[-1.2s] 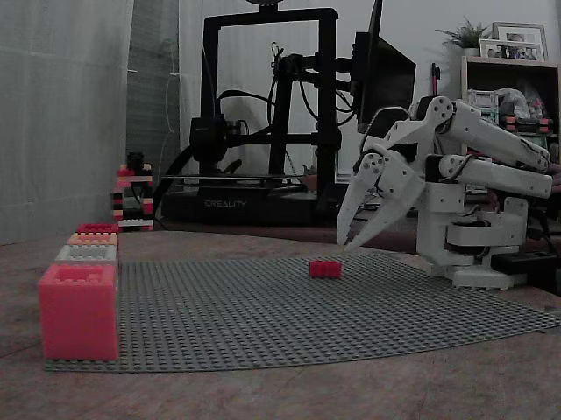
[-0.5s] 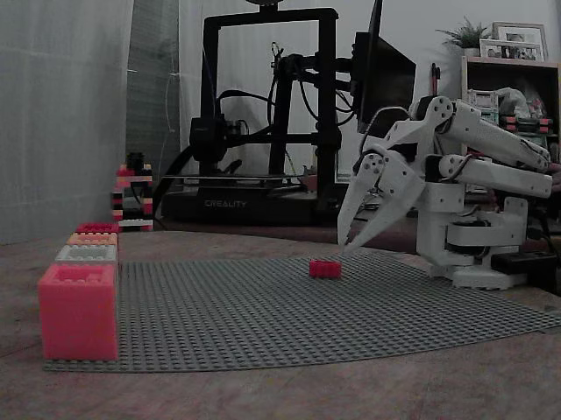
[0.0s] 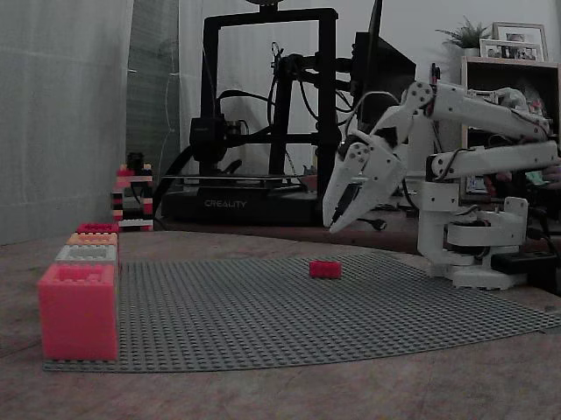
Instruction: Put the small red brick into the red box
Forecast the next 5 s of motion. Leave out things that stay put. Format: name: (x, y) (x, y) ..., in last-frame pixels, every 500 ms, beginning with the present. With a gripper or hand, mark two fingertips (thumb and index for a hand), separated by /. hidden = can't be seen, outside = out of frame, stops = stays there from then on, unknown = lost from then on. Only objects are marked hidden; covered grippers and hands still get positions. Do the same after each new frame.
small red brick: (325, 270) (325, 270) (325, 270) (325, 270) (325, 270) (300, 255) (239, 220) (183, 200) (138, 203) (102, 206) hidden
human hand on the left: outside (491, 171)/(497, 163) (489, 174)/(494, 166) (490, 178)/(494, 171) (490, 182)/(494, 175) (485, 180)/(487, 173) (469, 168)/(467, 163) (459, 161)/(456, 157) outside outside outside
human hand on the right: (548, 176)/(543, 170) (541, 152)/(536, 145) (536, 145)/(531, 139) (534, 143)/(530, 137) (533, 141)/(529, 135) (530, 139)/(526, 133) (524, 136)/(521, 130) (516, 135)/(512, 130) (503, 136)/(499, 133) (494, 136)/(488, 135) (497, 133)/(491, 132)
gripper: (329, 230)/(329, 230) (322, 218)/(322, 218) (334, 239)/(331, 240) (329, 246)/(319, 249) (328, 262)/(317, 265) (330, 270)/(323, 273) (282, 253)/(278, 252) (166, 188)/(163, 183) (118, 200)/(115, 196) (101, 216)/(97, 212) (99, 222)/(90, 211)

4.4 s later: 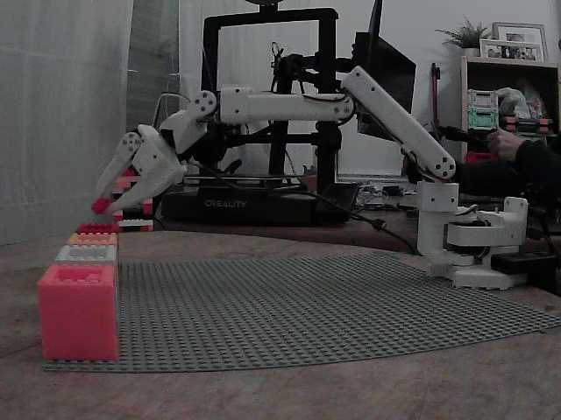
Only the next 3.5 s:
human hand on the right: (494, 136)/(487, 136) (497, 134)/(491, 132) (515, 134)/(509, 131) (543, 147)/(539, 142) (552, 168)/(548, 162) (555, 175)/(552, 170) stops
gripper: (101, 212)/(98, 207) (99, 223)/(92, 213) (122, 192)/(122, 192) (281, 220)/(281, 220) (343, 253)/(343, 253) stops

